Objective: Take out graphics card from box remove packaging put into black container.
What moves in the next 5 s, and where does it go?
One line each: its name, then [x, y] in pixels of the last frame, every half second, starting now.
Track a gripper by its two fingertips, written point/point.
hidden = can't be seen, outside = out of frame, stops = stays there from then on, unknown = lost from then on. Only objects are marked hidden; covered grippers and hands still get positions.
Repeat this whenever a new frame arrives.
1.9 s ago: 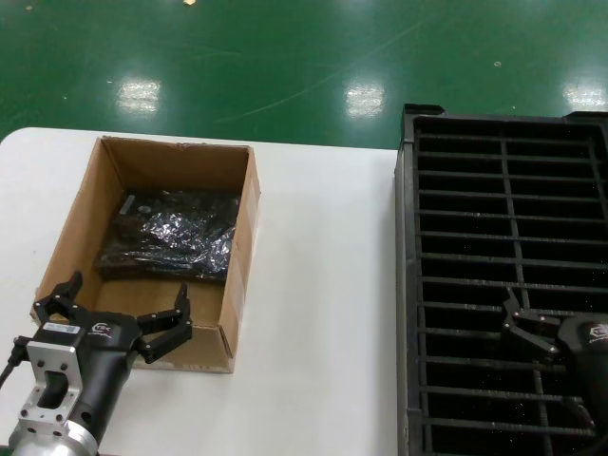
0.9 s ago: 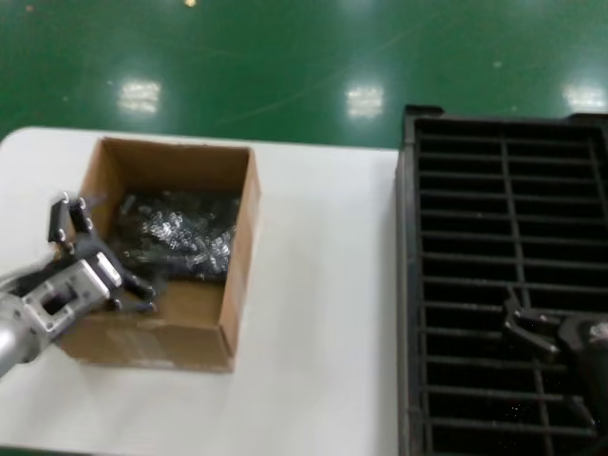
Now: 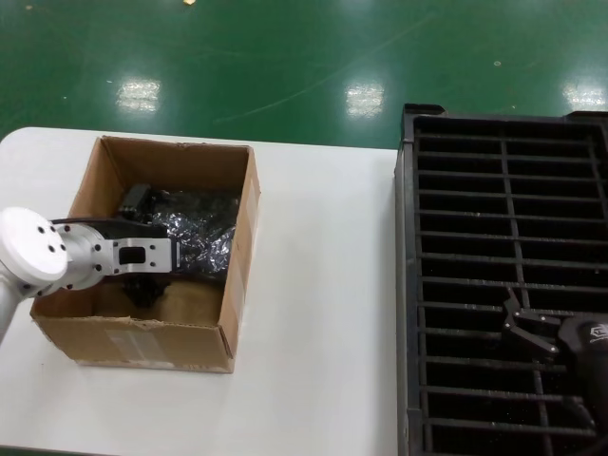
translucent antistatic bag: [172, 234] [173, 232] [175, 231] [176, 229] [174, 238] [172, 244] [171, 246] [171, 247] [171, 247] [171, 247] [169, 230]
robot's left gripper: [162, 196]/[168, 275] [162, 199]/[169, 269] [156, 207]/[162, 249] [151, 212]/[154, 233] [147, 218]/[148, 224] [151, 243]/[153, 249] [165, 252]/[168, 268] [173, 217]/[184, 259] [143, 208]/[157, 260] [144, 221]/[153, 257] [151, 237]/[155, 249]

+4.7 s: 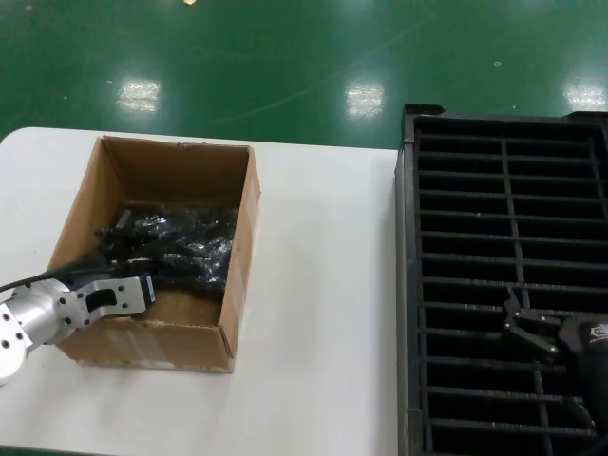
translucent antistatic bag: [171, 247] [167, 219] [163, 191] [170, 177] [223, 222] [267, 256] [270, 248] [270, 246] [270, 247] [270, 250] [267, 252]
black graphics card: [167, 246] [160, 218] [153, 190] [157, 177] [208, 220] [248, 253] [248, 249] [248, 247] [248, 248] stops
robot's left gripper: [147, 229]/[154, 255] [154, 239]/[156, 246] [145, 188]/[146, 193] [134, 130]/[136, 136] [188, 157]/[190, 163] [241, 224]/[243, 229] stops
robot's right gripper: [514, 285]/outside [514, 285]/outside [514, 285]/outside [514, 285]/outside [514, 285]/outside [514, 287]/outside [433, 273]/[530, 250] [380, 219]/[472, 197] [412, 234]/[479, 216] [387, 271]/[410, 259] [343, 288]/[349, 284]

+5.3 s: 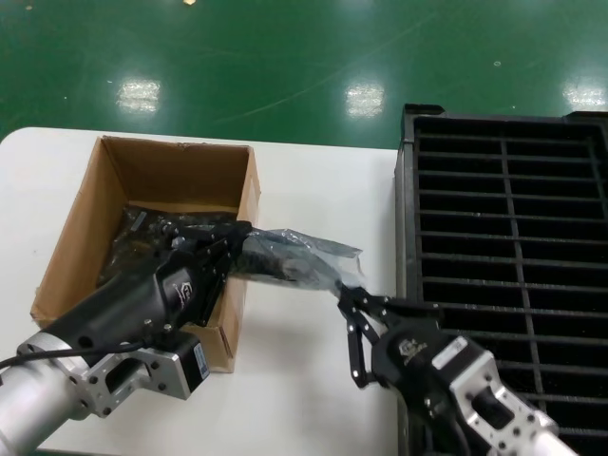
robot's right gripper: [337, 287]/[342, 283] [323, 254]/[326, 250] [313, 260]/[315, 256] [305, 272]/[309, 265] [291, 273]/[303, 254] [280, 278]/[290, 263] [298, 290]/[301, 285] [295, 285]/[300, 279] [282, 294]/[298, 272] [277, 278]/[305, 246] [275, 262]/[294, 243]

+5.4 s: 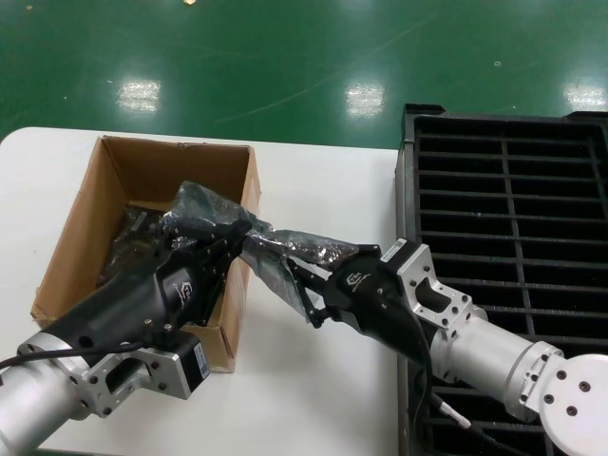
translucent antistatic bag: [260, 244] [264, 249] [269, 252] [272, 237] [280, 224] stops
black graphics card: [241, 240] [252, 249] [265, 257] [328, 257] [418, 246] [446, 252] [460, 263] [461, 279] [473, 308] [488, 320] [494, 316]
robot's right gripper: [282, 248]/[291, 240] [280, 257]/[289, 249] [302, 278]/[311, 268] [380, 272]/[389, 261] [483, 267]/[492, 256] [497, 262]/[507, 251] [515, 266]/[523, 254] [515, 279]/[520, 266] [526, 279]/[530, 266] [537, 315]/[539, 301] [544, 299]/[546, 287]

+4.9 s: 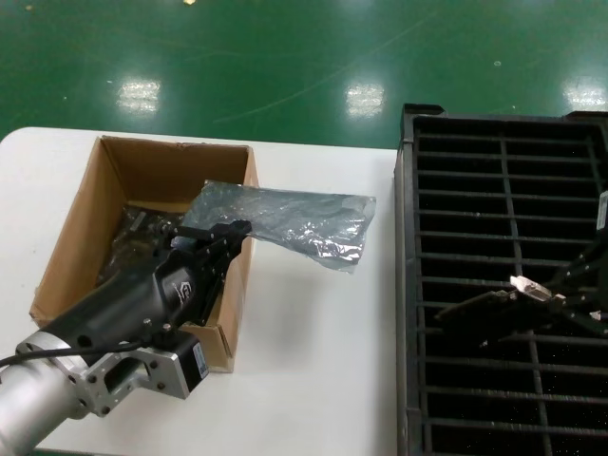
black graphics card: [494, 316] [493, 317] [491, 317] [488, 313] [481, 322] [487, 325] [505, 332] [526, 339] [520, 334] [505, 332] [505, 342]
robot's right gripper: [544, 300]/[546, 287] [547, 306]/[549, 293] [544, 298]/[545, 285] [537, 294]/[538, 281] [532, 298]/[533, 285] [533, 310]/[534, 297] [586, 320]/[586, 306] [595, 330]/[594, 316] [580, 315]/[580, 301] [553, 312]/[552, 299] [565, 319]/[565, 306]

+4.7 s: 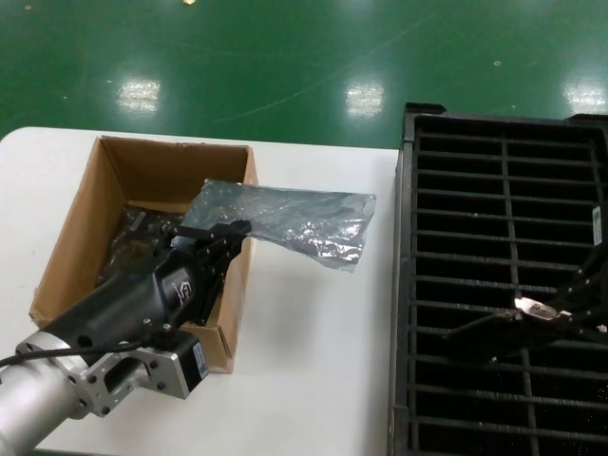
black graphics card: [501, 333] [507, 348] [503, 353] [493, 337] [494, 335] [496, 334] [499, 331] [507, 334] [500, 340] [493, 333] [476, 344]
robot's right gripper: [552, 319]/[552, 306] [571, 327]/[571, 313] [562, 338]/[562, 324] [549, 323]/[549, 309] [548, 319]/[549, 306] [551, 323]/[552, 310] [554, 319]/[555, 306] [564, 320]/[566, 307] [550, 331]/[551, 318] [536, 322]/[537, 309] [521, 316]/[523, 288]

